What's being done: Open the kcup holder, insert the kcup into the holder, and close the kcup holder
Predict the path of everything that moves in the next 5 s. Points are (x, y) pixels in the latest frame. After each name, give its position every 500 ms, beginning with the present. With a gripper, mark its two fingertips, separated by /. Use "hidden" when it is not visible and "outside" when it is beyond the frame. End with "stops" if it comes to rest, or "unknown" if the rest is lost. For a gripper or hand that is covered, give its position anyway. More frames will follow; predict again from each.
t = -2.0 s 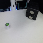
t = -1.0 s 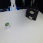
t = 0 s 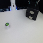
robot gripper with teal finger pads: (29, 4)/(35, 6) (30, 8)/(36, 10) (30, 11)/(35, 13) (29, 13)/(34, 15) (30, 12)/(34, 14) (30, 12)/(34, 14) (30, 12)/(34, 14) (30, 12)/(34, 14) (30, 12)/(34, 14) (30, 12)/(34, 14) (30, 13)/(34, 14)

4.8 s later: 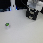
black k-cup holder drawer with silver handle: (33, 11) (32, 11) (32, 12) (32, 13) (32, 14) (32, 14) (32, 14) (32, 14) (32, 15) (31, 15) (31, 16)
robot gripper with teal finger pads: (30, 12)/(34, 14) (29, 13)/(33, 15) (29, 15)/(33, 17) (28, 16)/(33, 18) (28, 17)/(33, 19) (28, 17)/(33, 19) (28, 17)/(33, 19) (28, 17)/(33, 19) (28, 18)/(33, 20) (27, 19)/(32, 21) (27, 20)/(32, 23)

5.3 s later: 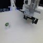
robot gripper with teal finger pads: (26, 20)/(33, 23) (24, 19)/(29, 23) (22, 17)/(26, 23) (20, 16)/(23, 23) (18, 16)/(18, 23) (14, 17)/(13, 24) (10, 17)/(9, 24) (7, 18)/(6, 25) (6, 20)/(4, 27) (6, 20)/(4, 27) (6, 19)/(5, 26)

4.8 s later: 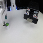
white k-cup with green lid: (7, 26) (8, 26) (8, 26) (8, 26) (8, 26) (8, 26) (8, 25) (11, 19) (15, 13) (19, 8) (22, 7)
robot gripper with teal finger pads: (6, 19)/(4, 26) (7, 20)/(5, 27) (8, 20)/(6, 28) (8, 21)/(7, 28) (9, 22)/(7, 29) (9, 23)/(8, 29) (9, 22)/(8, 27) (12, 16)/(12, 20) (15, 10)/(16, 13) (18, 5)/(20, 8) (22, 4)/(24, 7)

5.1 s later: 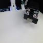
white k-cup with green lid: (23, 7) (26, 6) (28, 7) (28, 8) (28, 10) stops
robot gripper with teal finger pads: (23, 4)/(25, 7) (25, 3)/(28, 6) (27, 4)/(30, 6) (27, 5)/(30, 8) (27, 6)/(32, 8) (28, 6)/(33, 8) (28, 7)/(33, 9) (28, 7)/(32, 10) (28, 7)/(32, 11) (28, 8)/(31, 12) (28, 9)/(31, 13)

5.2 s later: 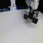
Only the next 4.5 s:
white k-cup with green lid: (28, 10) (29, 10) (29, 10) (31, 10) (33, 9) (34, 9) (34, 10) (34, 10) (35, 10) (34, 10)
robot gripper with teal finger pads: (28, 10)/(31, 14) (29, 10)/(31, 13) (29, 9)/(31, 12) (31, 9)/(33, 12) (33, 8)/(36, 11) (34, 8)/(36, 11) (34, 9)/(36, 12) (34, 9)/(36, 12) (34, 9)/(37, 11) (34, 9)/(37, 12)

